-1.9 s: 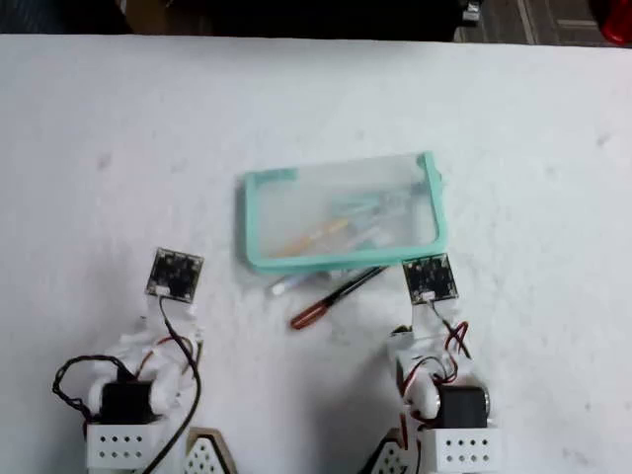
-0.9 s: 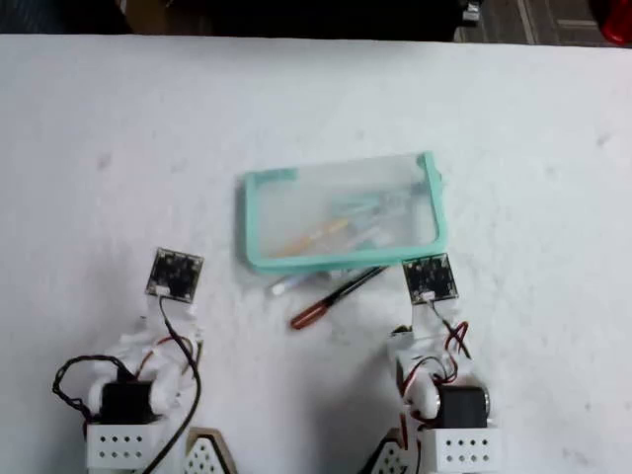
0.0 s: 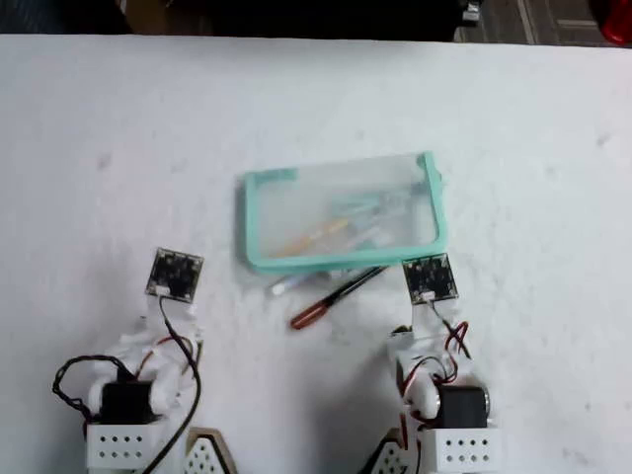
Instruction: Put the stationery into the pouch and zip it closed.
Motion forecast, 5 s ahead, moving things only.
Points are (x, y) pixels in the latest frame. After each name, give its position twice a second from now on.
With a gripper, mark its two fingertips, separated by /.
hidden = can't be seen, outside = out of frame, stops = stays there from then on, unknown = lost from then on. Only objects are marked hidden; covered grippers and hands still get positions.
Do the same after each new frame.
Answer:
left gripper: (170, 326)/(179, 328) (170, 326)/(179, 328) (170, 326)/(179, 328) (170, 326)/(179, 328) (170, 324)/(179, 326) (171, 303)/(180, 304) (161, 257)/(171, 258) (161, 217)/(173, 219) (201, 199)/(217, 203) (220, 228)/(237, 235) (213, 226)/(238, 236)
right gripper: (407, 327)/(417, 326) (407, 327)/(417, 326) (407, 327)/(417, 326) (407, 327)/(417, 326) (407, 324)/(417, 323) (419, 305)/(428, 305) (437, 283)/(446, 284) (440, 288)/(449, 289) (442, 294)/(455, 294) (432, 291)/(462, 282) (421, 277)/(452, 261)

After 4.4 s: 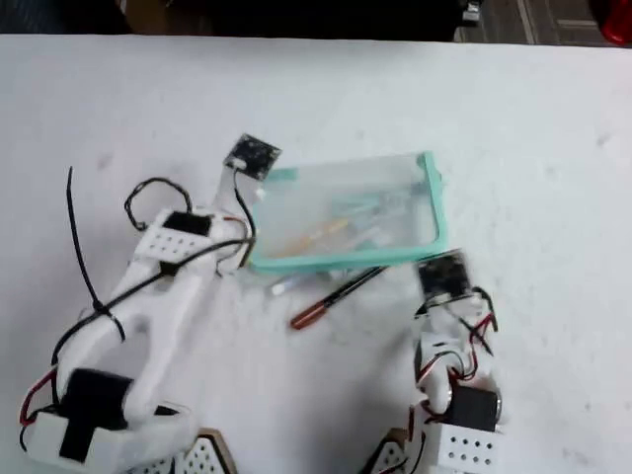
translucent teal zipper pouch: (345, 213) (345, 213) (345, 213) (345, 213) (336, 213) (298, 210) (284, 206) (274, 203) (269, 198) (266, 179) (268, 159)
left gripper: (221, 228)/(237, 235) (214, 226)/(238, 235) (207, 224)/(239, 236) (197, 223)/(235, 234) (186, 223)/(228, 232) (183, 221)/(227, 230) (183, 221)/(227, 230) (183, 221)/(227, 230) (183, 221)/(227, 230) (179, 212)/(225, 222) (167, 201)/(219, 213)
right gripper: (434, 294)/(464, 286) (423, 280)/(454, 265) (411, 266)/(444, 244) (434, 226)/(467, 210) (456, 181)/(489, 176) (393, 187)/(429, 177) (381, 183)/(414, 169) (373, 184)/(394, 174) (368, 171)/(380, 165) (359, 124)/(369, 119) (323, 91)/(335, 85)

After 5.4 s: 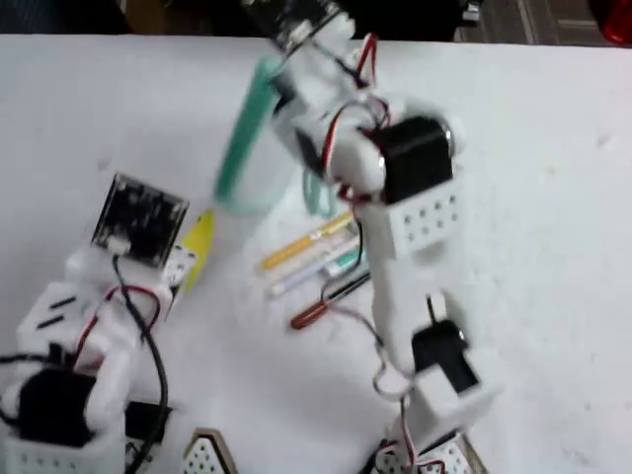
translucent teal zipper pouch: (274, 148) (271, 173) (269, 198) (269, 209) (270, 211) (271, 213) (247, 213) (235, 207) (239, 234) (244, 240) (248, 241)
left gripper: (156, 196)/(211, 208) (119, 258)/(184, 268) (82, 321)/(157, 327) (61, 319)/(136, 319) (50, 273)/(120, 265) (40, 227)/(104, 212) (81, 213)/(142, 203) (149, 225)/(209, 232) (174, 221)/(229, 235) (168, 244)/(219, 265) (160, 263)/(202, 289)
right gripper: (283, 81)/(296, 73) (289, 103)/(302, 94) (294, 125)/(307, 115) (296, 133)/(309, 123) (296, 133)/(309, 123) (295, 132)/(308, 123) (260, 154)/(273, 144) (230, 154)/(242, 144) (227, 198)/(238, 188) (255, 202)/(266, 192) (283, 203)/(294, 193)

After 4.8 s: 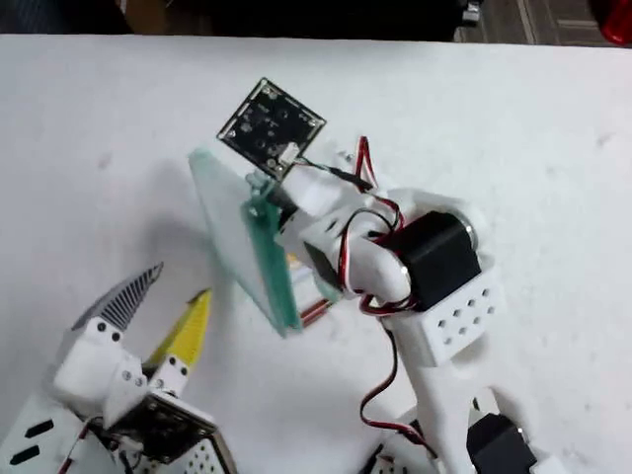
translucent teal zipper pouch: (247, 240) (249, 242) (255, 255) (258, 256) (262, 262) (266, 251) (256, 230) (242, 254) (224, 261) (228, 247) (225, 251)
left gripper: (162, 263)/(210, 288) (157, 263)/(191, 289) (197, 246)/(224, 287) (223, 239)/(238, 287) (236, 224)/(245, 278) (238, 235)/(255, 288) (226, 276)/(262, 322) (228, 272)/(274, 315) (262, 281)/(305, 327) (222, 295)/(265, 338) (178, 271)/(229, 315)
right gripper: (275, 197)/(286, 187) (294, 212)/(305, 202) (311, 260)/(322, 250) (314, 274)/(325, 264) (298, 301)/(308, 290) (298, 278)/(308, 267) (281, 212)/(292, 202) (239, 227)/(250, 217) (230, 234)/(241, 224) (244, 219)/(255, 209) (245, 223)/(256, 213)

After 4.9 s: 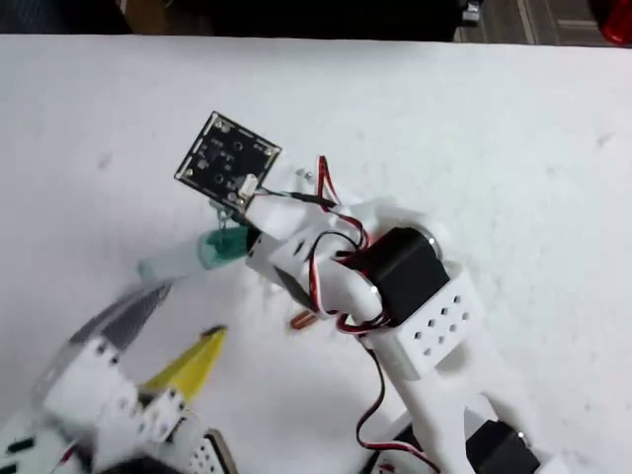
translucent teal zipper pouch: (225, 251) (222, 253) (239, 240) (242, 227) (235, 230) (229, 237) (231, 237) (232, 229) stops
left gripper: (173, 281)/(225, 327) (199, 229)/(245, 270) (226, 226)/(259, 251) (211, 211)/(246, 227) (209, 207)/(248, 221) (211, 213)/(254, 225) (209, 234)/(245, 240) (204, 234)/(232, 234) stops
right gripper: (245, 223)/(256, 213) (247, 221)/(258, 211) (245, 218)/(256, 208) (229, 203)/(240, 194) (233, 183)/(244, 173) (232, 172)/(243, 162) (231, 187)/(242, 178) (245, 173)/(256, 164) (257, 145)/(268, 135) (259, 122)/(270, 113) (280, 98)/(291, 88)

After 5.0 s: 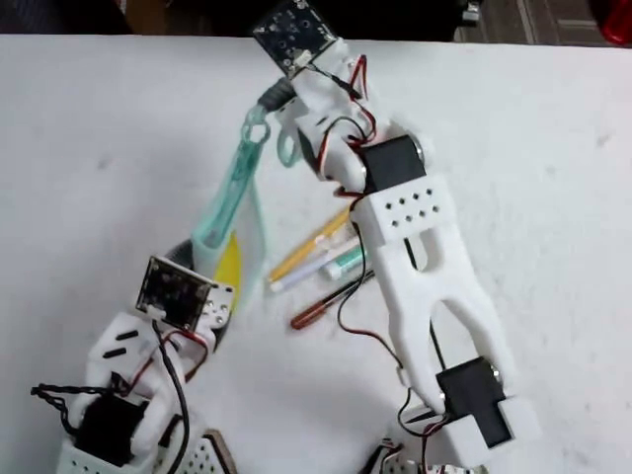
translucent teal zipper pouch: (229, 225) (228, 227) (226, 229) (220, 232) (214, 235) (210, 239) stops
red and black pen: (344, 291) (344, 291) (344, 291) (344, 291) (344, 291) (343, 293) (341, 293) (342, 300) (367, 326) (387, 240) (373, 155)
right gripper: (280, 98)/(291, 88) (298, 131)/(319, 115) (315, 165)/(348, 141) (346, 197)/(374, 182) (378, 230)/(400, 223) (376, 258)/(398, 254) (372, 264)/(394, 260) (374, 267)/(388, 264) (370, 265)/(381, 264) (396, 200)/(408, 199) (397, 119)/(412, 116)

